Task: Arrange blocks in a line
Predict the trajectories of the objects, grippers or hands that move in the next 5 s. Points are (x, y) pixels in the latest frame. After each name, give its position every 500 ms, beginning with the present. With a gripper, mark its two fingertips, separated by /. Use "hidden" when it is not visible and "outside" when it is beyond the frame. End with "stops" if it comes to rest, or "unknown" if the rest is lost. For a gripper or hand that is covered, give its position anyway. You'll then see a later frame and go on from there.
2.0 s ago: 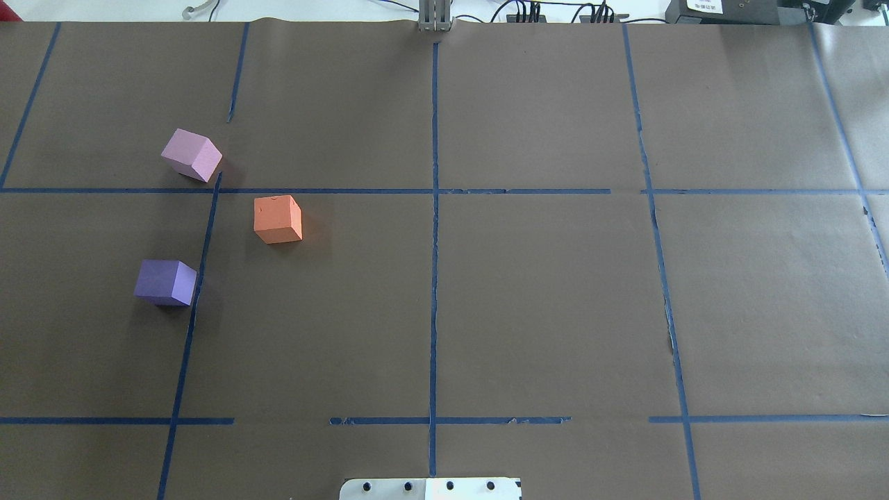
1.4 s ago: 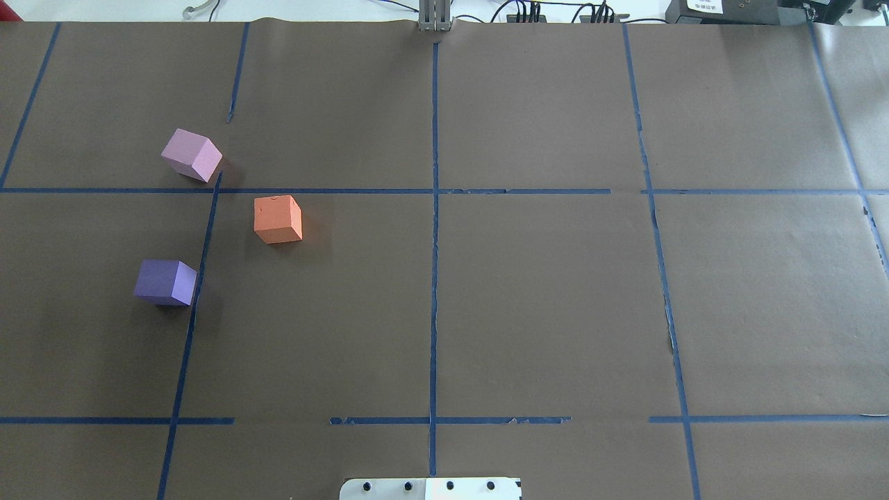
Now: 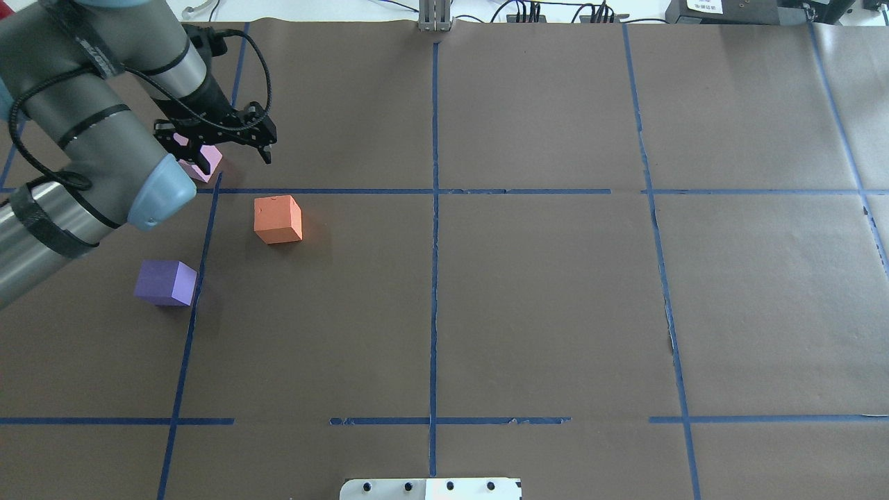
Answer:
orange block: (278, 219) (278, 219) (278, 219) (278, 219) (278, 219) (233, 207) (165, 187) (97, 168) (131, 189) (171, 212) (192, 224)
robot's left gripper: (211, 171)/(267, 161) (244, 203)/(295, 192) (243, 217)/(294, 207) (246, 221)/(297, 211) (252, 228)/(300, 219) (262, 225)/(294, 219) (205, 173)/(240, 168) (83, 164)/(121, 165) (93, 182)/(126, 181) (157, 215)/(187, 213) (180, 235)/(208, 234)

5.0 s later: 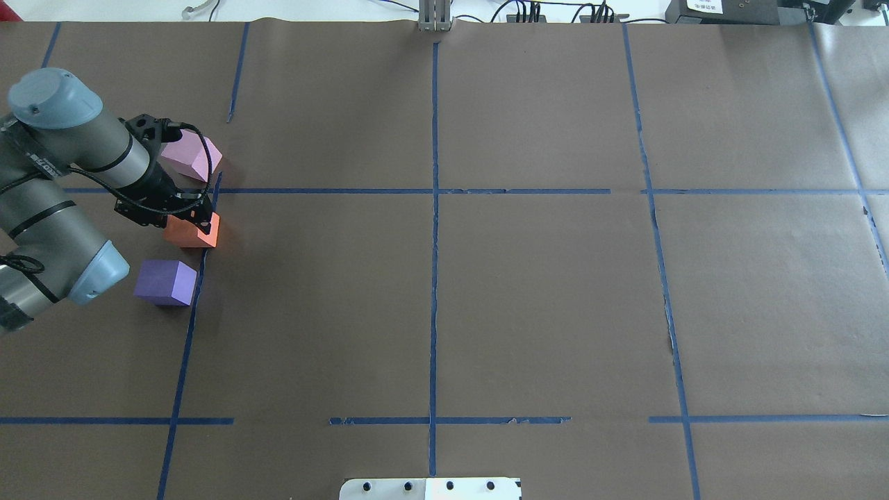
robot's left gripper: (179, 235)/(208, 234) (178, 235)/(206, 234) (174, 235)/(203, 234) (165, 238)/(194, 237) (161, 238)/(192, 237) (136, 217)/(186, 213) (28, 135)/(88, 136) outside outside outside outside

